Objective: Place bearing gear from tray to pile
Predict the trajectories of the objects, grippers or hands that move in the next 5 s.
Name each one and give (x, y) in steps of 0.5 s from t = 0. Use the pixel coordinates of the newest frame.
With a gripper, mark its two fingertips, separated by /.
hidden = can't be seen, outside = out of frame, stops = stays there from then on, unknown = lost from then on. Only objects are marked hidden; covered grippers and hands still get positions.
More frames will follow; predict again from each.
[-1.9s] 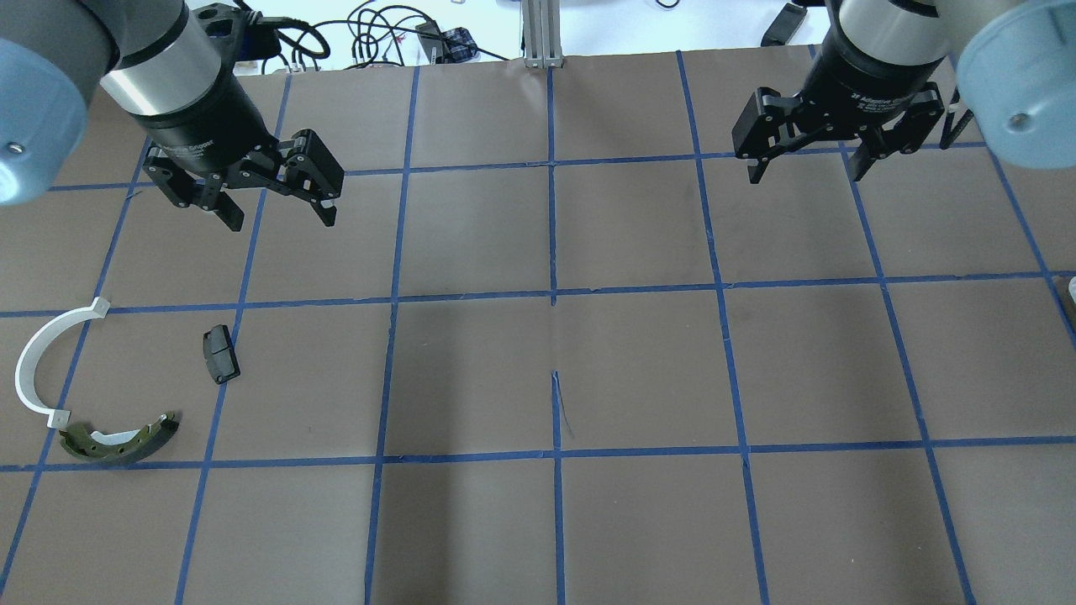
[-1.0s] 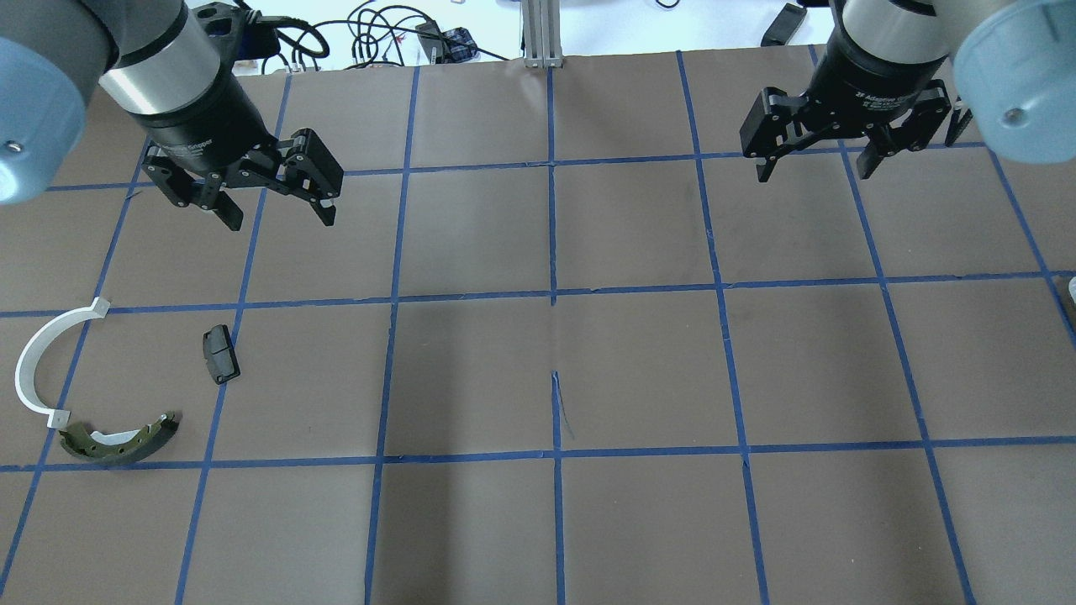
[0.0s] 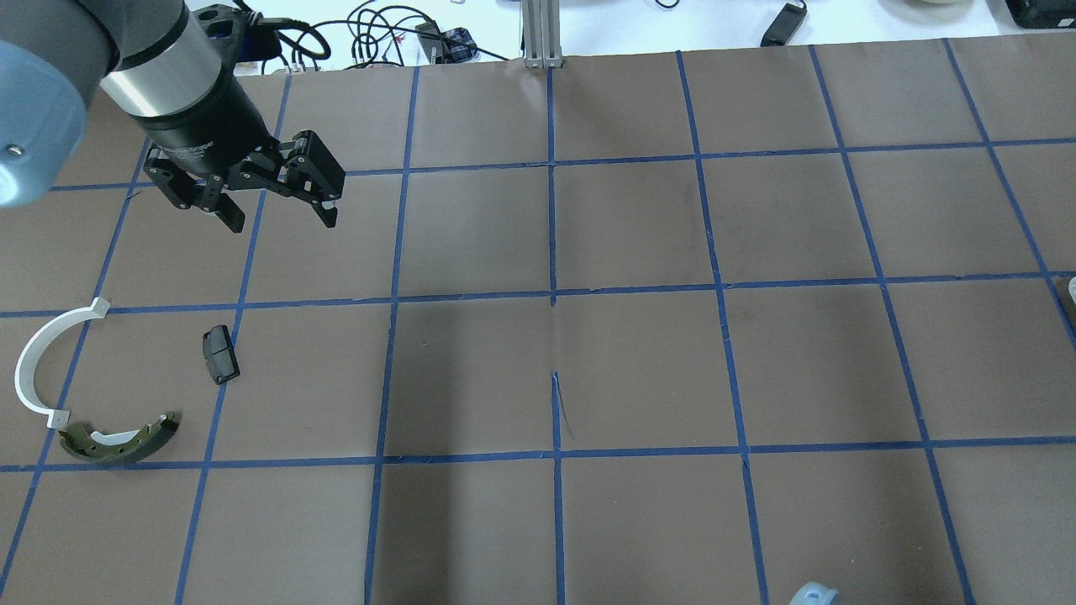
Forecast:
small black bearing gear: hidden hidden hidden hidden hidden hidden hidden (916, 232) (699, 239) (629, 266) (558, 293)
robot's right gripper: outside outside outside outside outside outside outside (900, 223)/(913, 223) (656, 239)/(667, 240) (561, 278)/(570, 280) (585, 245)/(634, 250)

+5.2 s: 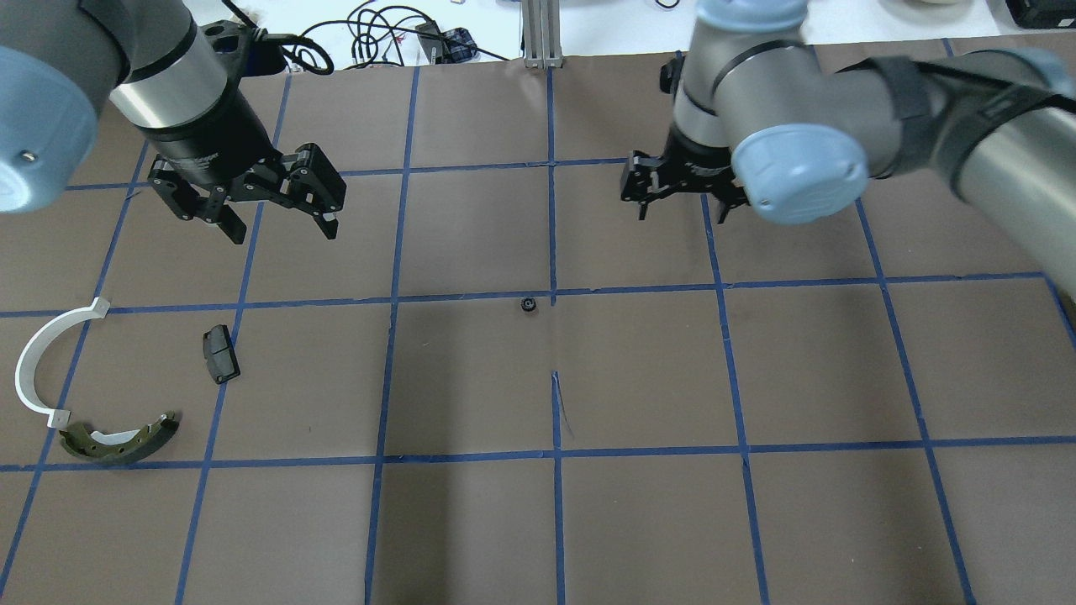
small black bearing gear: (528, 304) (528, 304) (528, 304) (528, 304) (528, 304) (528, 303) (523, 288) (399, 252) (219, 294) (159, 341) (151, 356)
small black bearing gear: hidden hidden hidden hidden hidden hidden hidden hidden hidden (889, 250) (756, 255)
robot's left gripper: (250, 239)/(333, 234) (341, 257)/(414, 251) (468, 276)/(532, 266) (498, 302)/(557, 294) (503, 311)/(559, 303) (514, 310)/(548, 305) (517, 294)/(532, 292) (396, 252)/(412, 251) (210, 295)/(225, 297) (132, 347)/(148, 350) (113, 306)/(159, 315)
robot's right gripper: (652, 214)/(723, 217) (905, 201)/(988, 190) outside outside outside outside outside outside outside (978, 256)/(988, 243) (755, 249)/(772, 243)

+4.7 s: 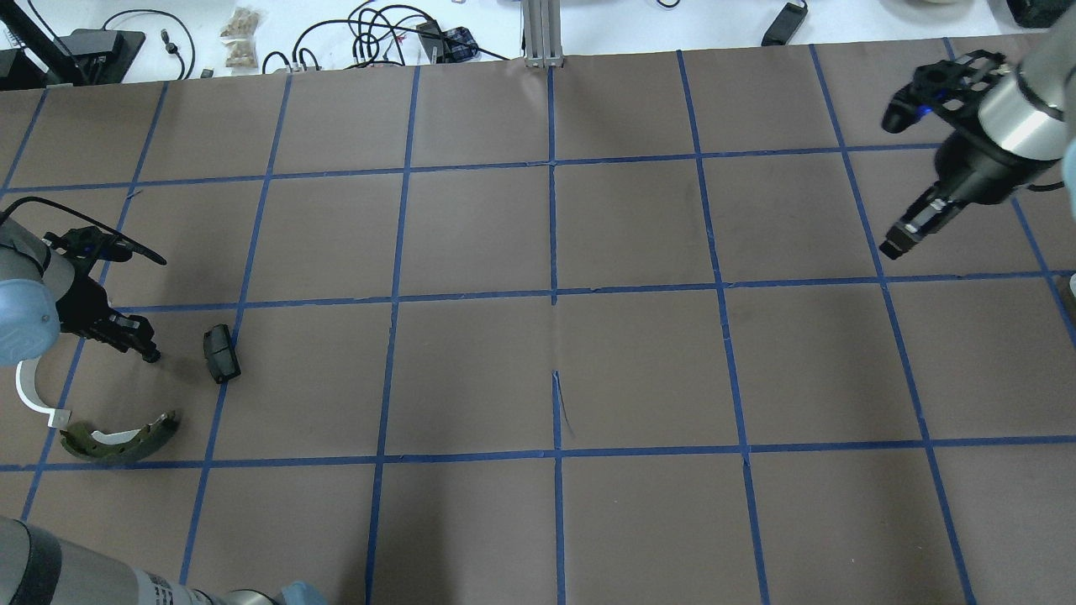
small black bearing gear: (889, 250) (690, 258) (563, 284) (539, 238) (539, 209) (541, 202) (540, 207) (540, 207) (539, 207) (524, 204) (461, 182)
robot's left gripper: (130, 347)/(151, 350) (111, 287)/(164, 299) (136, 269)/(192, 281) (192, 260)/(249, 266) (318, 232)/(379, 229) (410, 187)/(469, 178) (495, 192)/(551, 187) (512, 210)/(561, 208) (517, 213)/(552, 212) (532, 208)/(540, 208) (470, 184)/(479, 184)
robot's right gripper: (897, 250)/(909, 240) (686, 250)/(703, 247) (557, 282)/(575, 282) (565, 260)/(619, 256) (710, 217)/(791, 209) (757, 211)/(852, 204) (777, 130)/(878, 121) (761, 125)/(854, 116) (735, 121)/(823, 116) (738, 144)/(829, 141) (737, 147)/(828, 143)

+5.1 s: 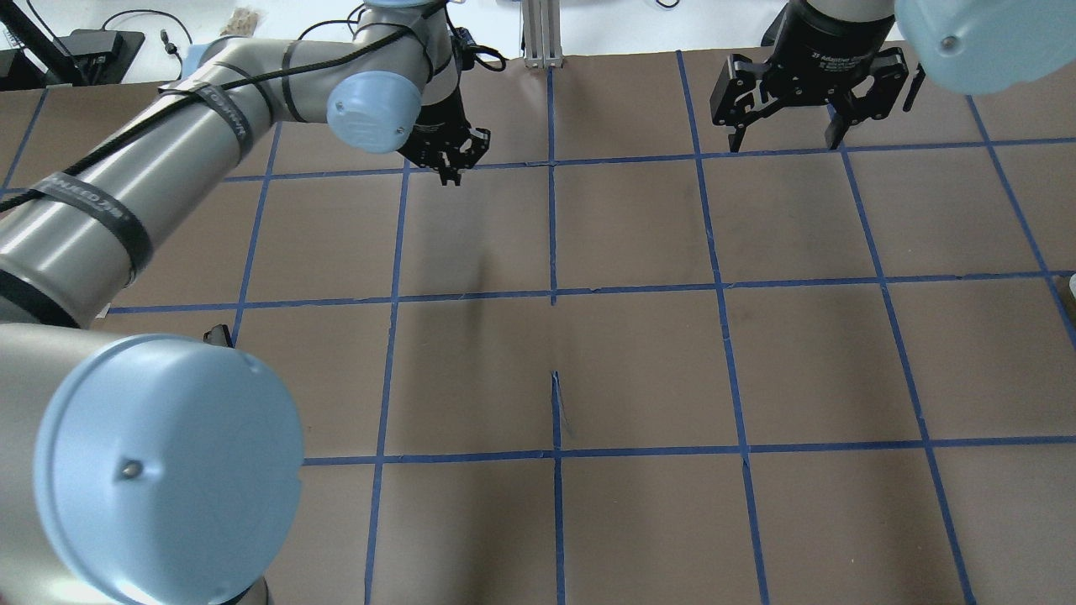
small black bearing gear: (451, 178) (275, 223) (187, 314) (178, 357) stops
robot's left gripper: (449, 182)/(458, 182) (272, 221)/(281, 221) (176, 317)/(184, 317) (174, 366)/(183, 367) (153, 334)/(201, 339) (216, 252)/(281, 251) (310, 225)/(383, 216) (307, 228)/(384, 218) (287, 234)/(368, 224) (280, 229)/(362, 219) (269, 230)/(353, 221)

